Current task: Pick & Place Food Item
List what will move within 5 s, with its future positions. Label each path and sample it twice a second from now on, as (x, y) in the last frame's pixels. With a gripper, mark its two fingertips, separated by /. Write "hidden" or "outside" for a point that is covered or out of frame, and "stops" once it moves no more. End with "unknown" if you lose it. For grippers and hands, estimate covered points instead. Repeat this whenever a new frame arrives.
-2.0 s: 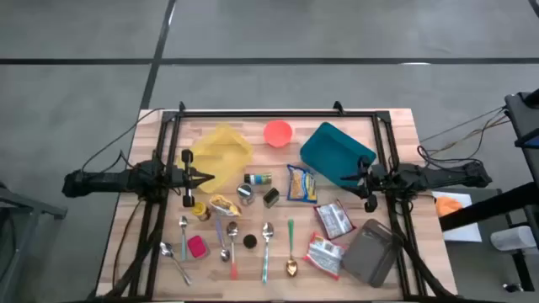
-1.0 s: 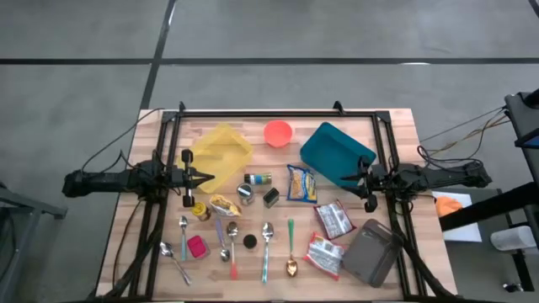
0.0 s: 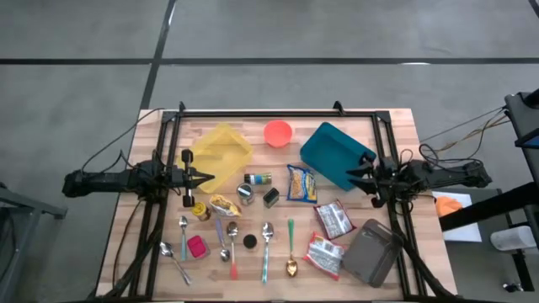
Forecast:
robot's right gripper: (347, 179)/(345, 172) (366, 162)/(364, 154) (340, 170)/(338, 163) (318, 183)/(318, 176) (304, 191)/(305, 183) (287, 198)/(285, 188) (287, 201)/(284, 182) (286, 200)/(282, 182) (288, 203)/(283, 186) (292, 204)/(286, 188) (292, 199)/(289, 188)

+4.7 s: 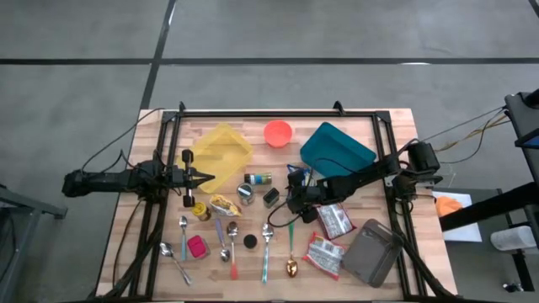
blue snack bag: (302, 183) (302, 183) (303, 182) (312, 171) (323, 158) (324, 154) stops
robot's right gripper: (292, 204)/(287, 188) (292, 194)/(290, 187) (288, 189)/(288, 188) (290, 181)/(290, 180) (310, 153)/(311, 152) (325, 136)/(326, 135) (317, 139)/(318, 139) (314, 141)/(318, 138) (311, 143)/(317, 137) (308, 179)/(311, 171) (308, 204)/(309, 195)

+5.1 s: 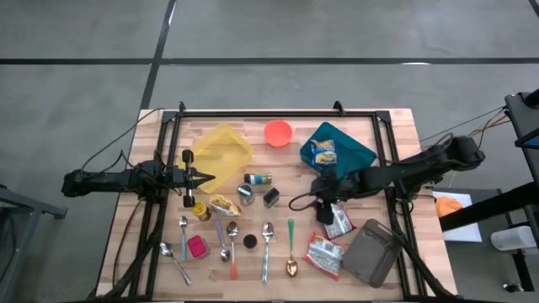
maroon and silver snack bag: (334, 220) (334, 220) (334, 220) (334, 219) (334, 218) (333, 212) (332, 187) (337, 163) (345, 154) (346, 156) (347, 158)
robot's right gripper: (308, 205)/(309, 196) (312, 212)/(314, 203) (314, 214)/(316, 206) (316, 214)/(317, 208) (316, 211)/(316, 210) (313, 205)/(313, 204) (316, 181)/(316, 180) (338, 150)/(339, 149) (349, 135)/(350, 135) (347, 143)/(348, 142) (344, 143)/(351, 140)

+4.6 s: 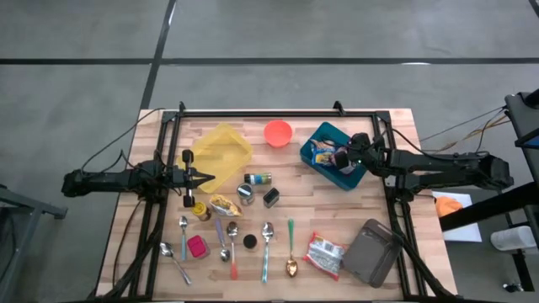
red and white snack bag: (324, 255) (324, 255) (324, 255) (324, 255) (324, 255) (324, 255) (324, 255) (325, 255) (325, 256) (326, 256) (325, 240)
robot's right gripper: (347, 143)/(349, 142) (343, 142)/(351, 139) (325, 153)/(331, 148) (319, 182)/(322, 174) (315, 214)/(318, 206) (309, 227)/(314, 220) (313, 238)/(318, 230) (312, 240)/(316, 232) (314, 241)/(318, 234) (316, 238)/(316, 237) (315, 227)/(315, 227)

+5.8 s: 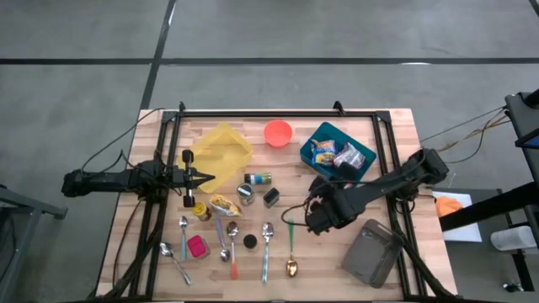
robot's right gripper: (327, 177)/(327, 177) (332, 140)/(332, 140) (344, 116)/(344, 116) (342, 120)/(342, 120) (339, 126)/(343, 126) (331, 125)/(343, 124) (318, 124)/(329, 120) (297, 157)/(305, 148) (283, 195)/(284, 181) (280, 195)/(283, 182) (256, 199)/(257, 186)

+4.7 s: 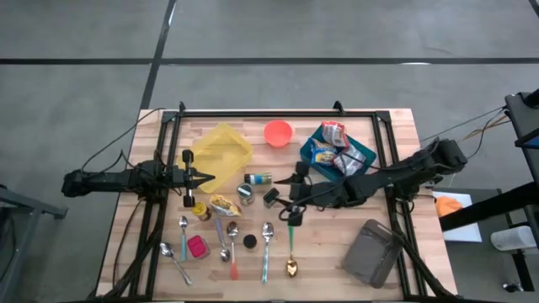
robot's right gripper: (271, 196)/(273, 183) (247, 202)/(249, 189) (239, 212)/(239, 199) (236, 215)/(235, 203) (232, 213)/(231, 201) (230, 213)/(230, 201) (230, 212)/(230, 200) (231, 215)/(229, 202) (232, 217)/(230, 205) (232, 215)/(231, 204) (232, 209)/(232, 207)

